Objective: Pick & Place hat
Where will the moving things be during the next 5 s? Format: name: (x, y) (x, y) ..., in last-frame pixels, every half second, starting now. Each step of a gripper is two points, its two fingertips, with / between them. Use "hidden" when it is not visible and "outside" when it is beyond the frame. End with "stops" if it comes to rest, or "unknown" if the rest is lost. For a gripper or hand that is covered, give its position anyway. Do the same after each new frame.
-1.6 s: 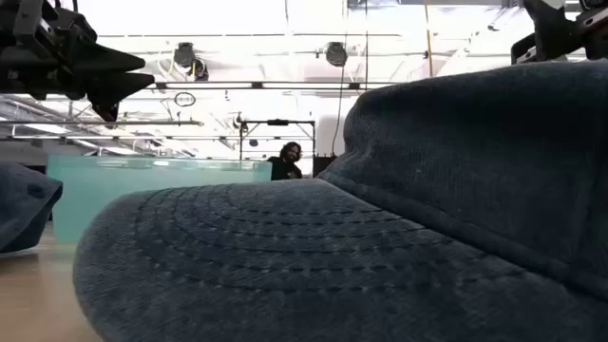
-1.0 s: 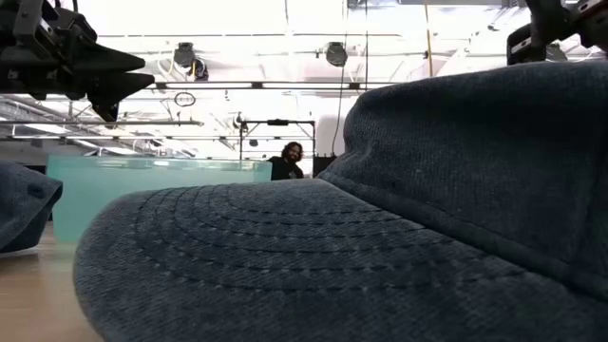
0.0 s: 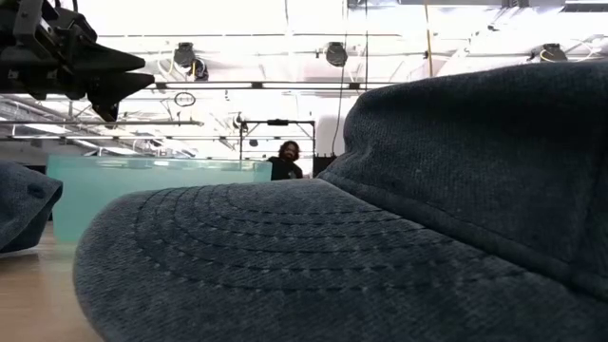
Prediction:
dark blue baseball cap: hidden hidden hidden hidden hidden hidden hidden hidden (494, 10) hidden (425, 2)

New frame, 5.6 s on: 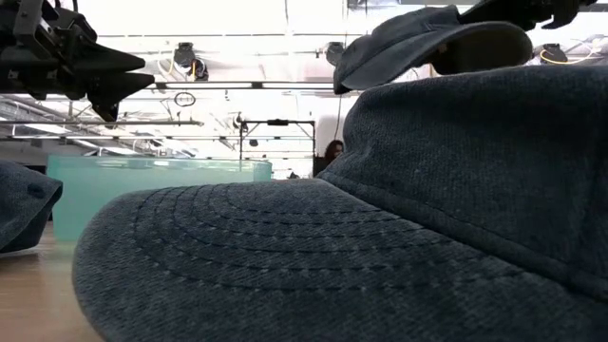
dark blue baseball cap: (433, 51) (440, 73) (446, 94) (453, 116) hidden hidden hidden hidden hidden hidden hidden
robot's right gripper: (441, 42)/(441, 42) (453, 62)/(453, 62) (456, 81)/(456, 81) (460, 101)/(460, 101) (461, 113)/(461, 113) (461, 113)/(461, 113) (462, 116)/(461, 116) (462, 137)/(461, 137) (462, 148)/(462, 148) stops

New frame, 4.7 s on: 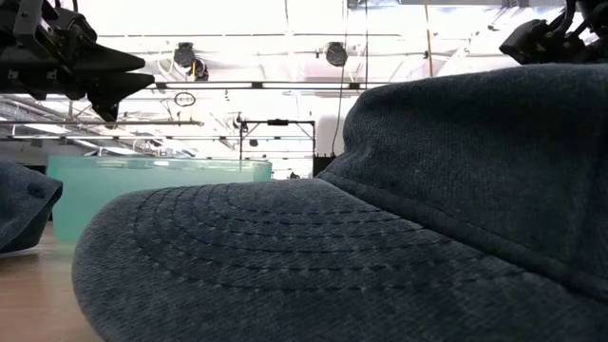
robot's right gripper: (463, 149)/(461, 147) (464, 149)/(460, 146) (464, 149)/(459, 146) (459, 132)/(453, 131) (457, 66)/(442, 78) (466, 148)/(465, 148) (469, 192)/(469, 192) (456, 169)/(456, 169) (471, 170)/(471, 170) (468, 206)/(468, 206) (466, 205)/(466, 205)

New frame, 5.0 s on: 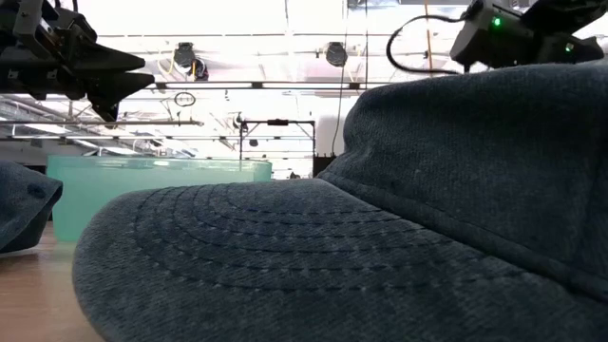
dark blue baseball cap: (409, 217) (409, 217) (409, 217) (409, 217) (409, 217) (409, 217) (409, 217) (408, 217) (406, 217) (395, 211) (427, 123)
robot's right gripper: (466, 205)/(466, 205) (433, 178)/(433, 178) (429, 103)/(429, 103) outside outside outside outside outside outside outside/(590, 247) outside

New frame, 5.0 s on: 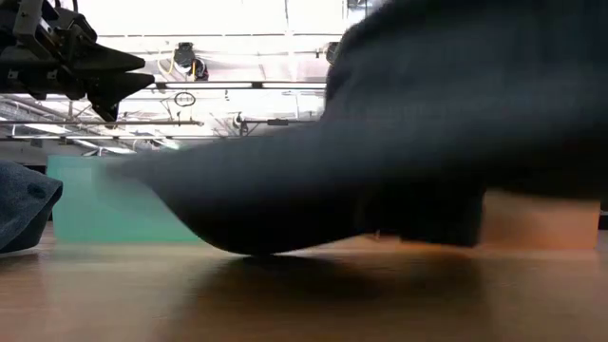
dark blue baseball cap: (427, 123) (505, 36) (417, 14) (287, 8) (230, 3) hidden hidden hidden hidden hidden hidden
robot's left gripper: (154, 78)/(143, 62) (154, 78)/(143, 62) (154, 78)/(144, 62) (153, 53)/(143, 28) (141, 52)/(127, 21) (172, 29)/outside outside outside outside outside outside

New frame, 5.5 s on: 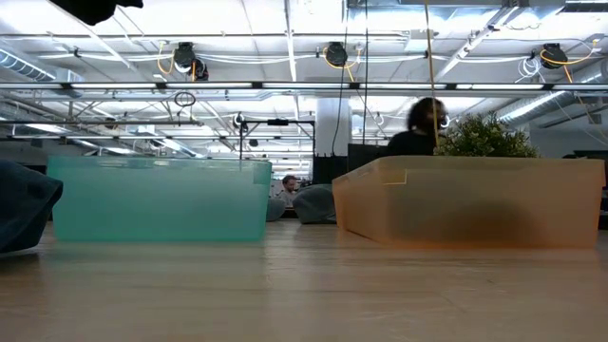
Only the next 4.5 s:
dark blue baseball cap: hidden hidden hidden hidden hidden (296, 24) (292, 27) (272, 21) (252, 33) (279, 41)
robot's left gripper: outside outside outside outside outside outside (275, 10)/(275, 10) outside (235, 11)/(235, 11) (260, 7)/(260, 7)

